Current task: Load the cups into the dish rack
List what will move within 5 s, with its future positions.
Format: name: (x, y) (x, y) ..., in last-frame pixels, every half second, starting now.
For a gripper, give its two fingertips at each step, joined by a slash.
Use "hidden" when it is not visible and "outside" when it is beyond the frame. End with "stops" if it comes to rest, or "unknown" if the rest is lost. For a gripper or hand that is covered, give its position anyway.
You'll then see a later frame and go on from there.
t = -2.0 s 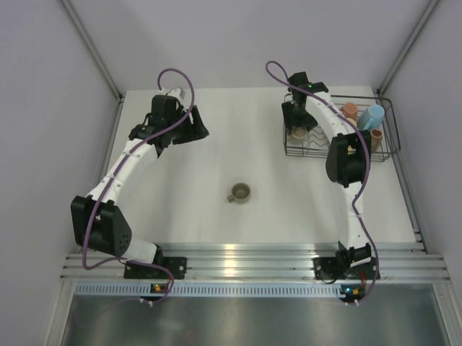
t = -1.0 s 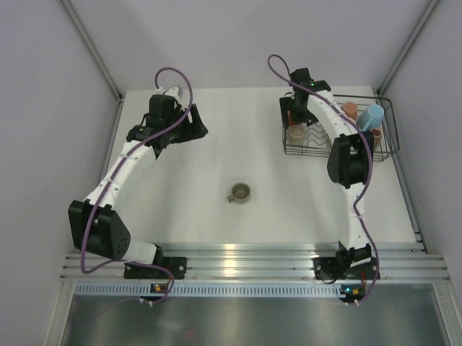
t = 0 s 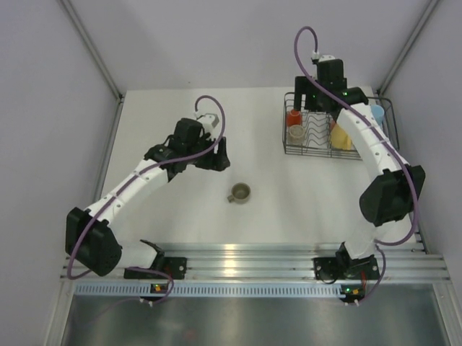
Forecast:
grey-green mug: (240, 192) (240, 192) (240, 192) (242, 188) (248, 172) (268, 131) (271, 118) (271, 114) stops
robot's left gripper: (211, 160)/(228, 163) (221, 177)/(237, 182) (223, 184)/(238, 189) (231, 188)/(232, 188) (241, 169)/(241, 169) (265, 135)/(265, 135) (272, 121)/(271, 121) (273, 118)/(273, 118) stops
robot's right gripper: (296, 105)/(319, 104) (301, 121)/(324, 121) (303, 121)/(327, 122) (306, 122)/(329, 124) (304, 120)/(326, 120) (286, 112)/(299, 106) (283, 113)/(288, 105) (275, 116)/(280, 108) (266, 120)/(271, 113) (266, 115)/(272, 107) (267, 115)/(272, 109)

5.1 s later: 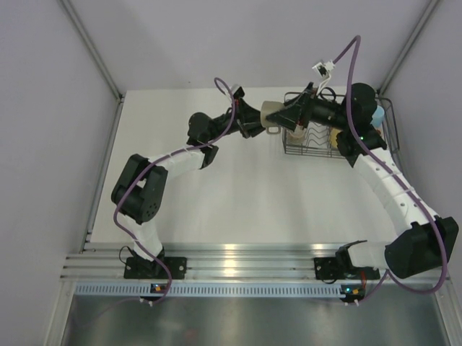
grey-green mug: (272, 115) (282, 100) (292, 90) (298, 116) (300, 132) (299, 134) (298, 136) stops
robot's left gripper: (276, 120)/(275, 117) (275, 129)/(271, 116) (254, 135)/(260, 126) (243, 142)/(251, 134) (242, 144)/(250, 136) (239, 147)/(247, 138) (239, 148)/(247, 139) (238, 150)/(246, 141) (237, 150)/(245, 141) (236, 153)/(244, 144) (236, 155)/(244, 145)
robot's right gripper: (267, 115)/(272, 109) (269, 114)/(276, 109) (286, 88)/(299, 86) (291, 124)/(306, 123) (293, 132)/(308, 130) (293, 134)/(307, 132) (289, 138)/(303, 135) stops

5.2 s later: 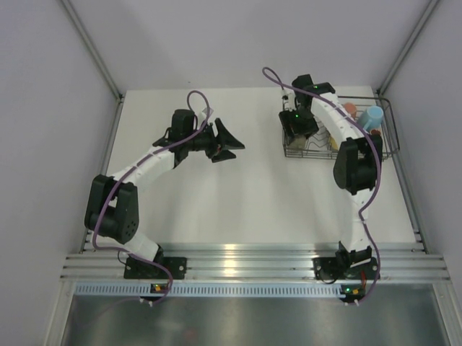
robot's right gripper: (289, 144)/(303, 140) (288, 146)/(302, 141) (288, 147)/(302, 143) (287, 149)/(301, 145) (290, 147)/(304, 143) (289, 142)/(304, 137) (288, 140)/(302, 135) (290, 137)/(304, 132) (290, 136)/(304, 132) (292, 128)/(307, 124) (292, 125)/(308, 121)

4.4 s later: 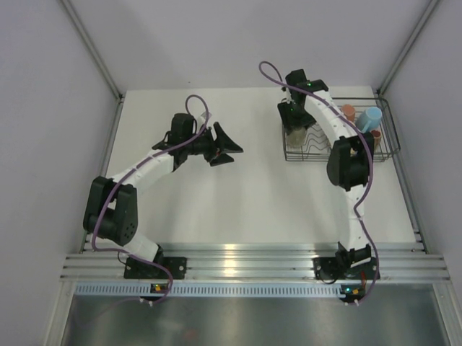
grey-green mug: (296, 135) (298, 138) (300, 142) (298, 144) (297, 144) (298, 144) (299, 143) (299, 143) (298, 144) (297, 145) (296, 148)
robot's right gripper: (290, 133)/(305, 129) (293, 116)/(309, 111) (292, 143)/(307, 138) (287, 145)/(302, 140) (288, 147)/(302, 141) (288, 144)/(302, 138) (289, 148)/(304, 142) (289, 148)/(304, 142) (288, 147)/(302, 141) (287, 149)/(301, 143) (287, 154)/(300, 148)

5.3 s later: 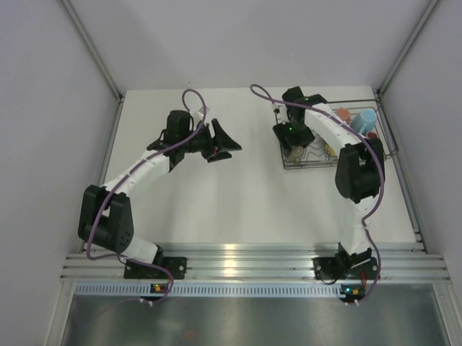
wire dish rack: (337, 135) (337, 135) (337, 135) (337, 135) (336, 135) (334, 135) (333, 135) (330, 133) (326, 131) stops
light blue mug: (363, 123) (363, 123) (363, 123) (363, 123) (362, 123) (361, 123) (361, 123) (357, 120) (353, 118) stops
salmon pink mug: (340, 120) (340, 120) (340, 120) (340, 120) (339, 120) (338, 120) (337, 120) (334, 119) (330, 117) stops
brown cup: (370, 142) (370, 142) (370, 142) (370, 142) (370, 142) (369, 142) (368, 142) (365, 139) (360, 136) stops
small beige cup: (290, 149) hidden hidden hidden hidden hidden hidden hidden hidden hidden (282, 144)
robot's left gripper: (232, 155)/(241, 147) (235, 144)/(244, 136) (235, 144)/(244, 137) (235, 145)/(244, 138) (235, 148)/(244, 140) stops
robot's right gripper: (287, 156)/(300, 150) (288, 156)/(301, 150) (288, 155)/(302, 150) (289, 156)/(303, 149) (288, 156)/(302, 150) (287, 157)/(301, 151) (286, 157)/(300, 151) (285, 157)/(301, 150) (284, 159)/(304, 151) (284, 156)/(304, 148) (278, 131)/(299, 123)

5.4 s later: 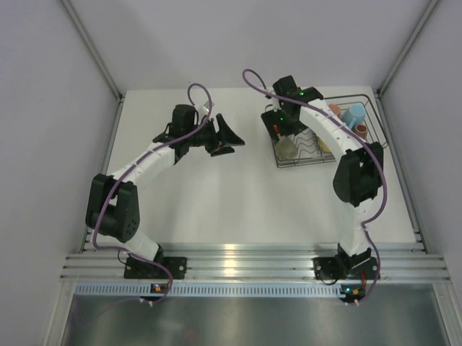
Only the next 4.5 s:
grey-green mug: (289, 150) (289, 150) (289, 150) (289, 150) (289, 150) (289, 150) (289, 145) (290, 139) (290, 128) (287, 121)
robot's left gripper: (235, 150)/(244, 143) (235, 150)/(244, 143) (235, 150)/(244, 143) (235, 150)/(244, 143) (235, 150)/(244, 143) (235, 150)/(244, 143) (235, 146)/(245, 139) (236, 142)/(245, 136) (250, 133)/(260, 130) (263, 128)/(272, 128)
robot's right gripper: (275, 143)/(293, 135) (278, 151)/(296, 143) (281, 151)/(293, 145) (281, 151)/(294, 145) (280, 153)/(294, 146) (281, 153)/(291, 148) (280, 152)/(293, 146) (284, 140)/(298, 134) (291, 117)/(307, 114) (279, 118)/(293, 119)

